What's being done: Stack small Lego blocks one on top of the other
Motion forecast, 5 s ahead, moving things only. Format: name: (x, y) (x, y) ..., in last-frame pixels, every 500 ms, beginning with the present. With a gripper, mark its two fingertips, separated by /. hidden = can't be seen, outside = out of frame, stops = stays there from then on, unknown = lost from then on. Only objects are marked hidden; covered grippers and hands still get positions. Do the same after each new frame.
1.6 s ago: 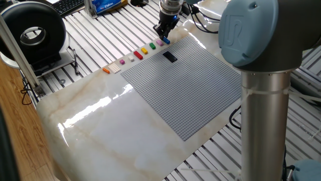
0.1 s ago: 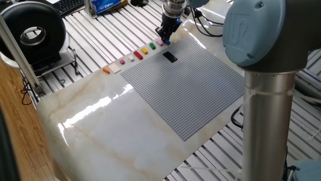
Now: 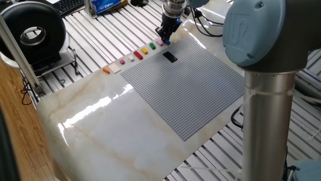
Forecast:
blue Lego brick: (166, 41) (167, 43) (168, 46) (169, 49) (170, 52) (171, 55) stops
gripper: (164, 40)/(165, 40) (165, 41)/(166, 41) (166, 46)/(166, 46) (167, 50)/(167, 50) (168, 52)/(168, 52) stops

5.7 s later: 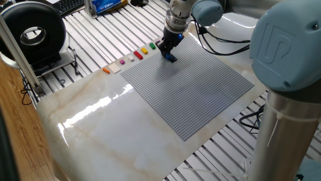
blue Lego brick: (169, 56) (170, 56) (171, 56) (169, 55) (171, 56) (172, 56) (172, 56) (172, 56) (173, 57) stops
gripper: (163, 55)/(166, 54) (166, 55)/(168, 55) (168, 55)/(169, 54) (166, 56)/(168, 55) (168, 56)/(169, 55) (169, 55)/(170, 55) (170, 57)/(171, 57) (170, 59)/(173, 58) stops

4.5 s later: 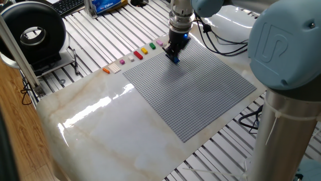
gripper: (170, 60)/(174, 58) (171, 59)/(174, 57) (170, 58)/(173, 57) (168, 59)/(173, 56) (168, 60)/(174, 57) (168, 60)/(174, 57) (168, 59)/(174, 56) (168, 58)/(174, 55) (169, 57)/(174, 54) (168, 55)/(173, 53) (165, 54)/(168, 53)

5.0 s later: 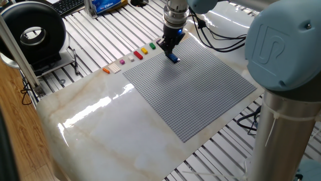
gripper: (165, 54)/(169, 53) (163, 54)/(165, 54) (164, 55)/(165, 55) (165, 56)/(166, 56) (166, 56)/(167, 56) (166, 56)/(167, 56) (168, 54)/(168, 54) (169, 55)/(169, 55) (170, 58)/(170, 58) stops

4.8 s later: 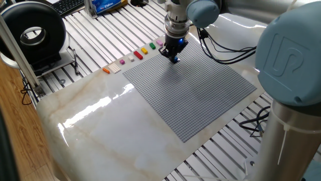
gripper: (171, 60)/(171, 60) (170, 58)/(171, 58) (172, 56)/(172, 55) (172, 55)/(172, 55) (171, 55)/(171, 55) (171, 56)/(171, 56) (171, 54)/(171, 54) (173, 56)/(173, 55) stops

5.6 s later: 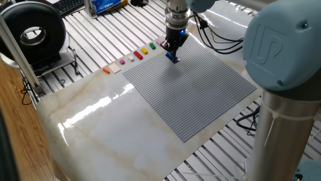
gripper: (172, 55)/(172, 55) (172, 56)/(172, 56) (174, 50)/(174, 50) (173, 42)/(174, 41) (170, 37)/(170, 37) (166, 33)/(169, 32) (160, 32)/(164, 31) (157, 35)/(162, 33) (158, 39)/(162, 37) (158, 41)/(163, 39) (158, 42)/(162, 40)

